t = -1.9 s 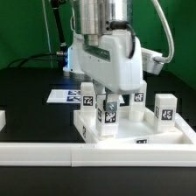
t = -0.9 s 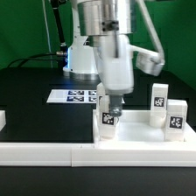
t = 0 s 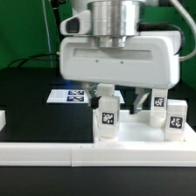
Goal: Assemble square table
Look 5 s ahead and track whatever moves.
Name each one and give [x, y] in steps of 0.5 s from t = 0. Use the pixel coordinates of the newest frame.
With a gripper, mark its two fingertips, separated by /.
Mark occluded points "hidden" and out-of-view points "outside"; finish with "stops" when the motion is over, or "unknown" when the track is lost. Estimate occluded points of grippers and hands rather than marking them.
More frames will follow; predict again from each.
gripper: [96, 108]/[131, 113] [89, 111]/[123, 115] [100, 111]/[114, 114] [104, 112]/[111, 116] [113, 114]/[109, 118] [116, 112]/[108, 119] [108, 111]/[129, 113] [95, 117]/[130, 116] [98, 117]/[113, 118] [102, 115]/[105, 120] [103, 112]/[101, 120]

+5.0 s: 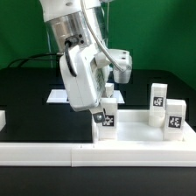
gripper: [103, 112]/[101, 120] [102, 113]/[120, 120] [91, 115]/[126, 116] [92, 116]/[122, 116] [96, 116]/[109, 118] [104, 113]/[104, 119] [108, 112]/[100, 119] [115, 111]/[124, 123] [98, 114]/[127, 120] [102, 115]/[119, 119] [107, 115]/[115, 120]

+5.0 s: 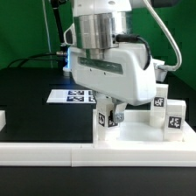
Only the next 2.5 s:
white tagged table leg: [108, 120] [107, 120] [105, 120] stops
white tagged table leg: [105, 105] [104, 101] [104, 98] [102, 101] [100, 105] [100, 105]
white tagged table leg: [159, 105] [158, 102] [159, 99] [157, 101] [153, 104] [153, 104]
white tagged table leg: [175, 121] [174, 120] [172, 120] stops
white square tabletop: [140, 131] [139, 128] [138, 126] [136, 127] [135, 130] [135, 130]
gripper: [107, 115]/[115, 120] [109, 115]/[108, 122] [112, 114]/[104, 121] [111, 113]/[101, 121] [120, 104]/[102, 119] [129, 74]/[112, 84]

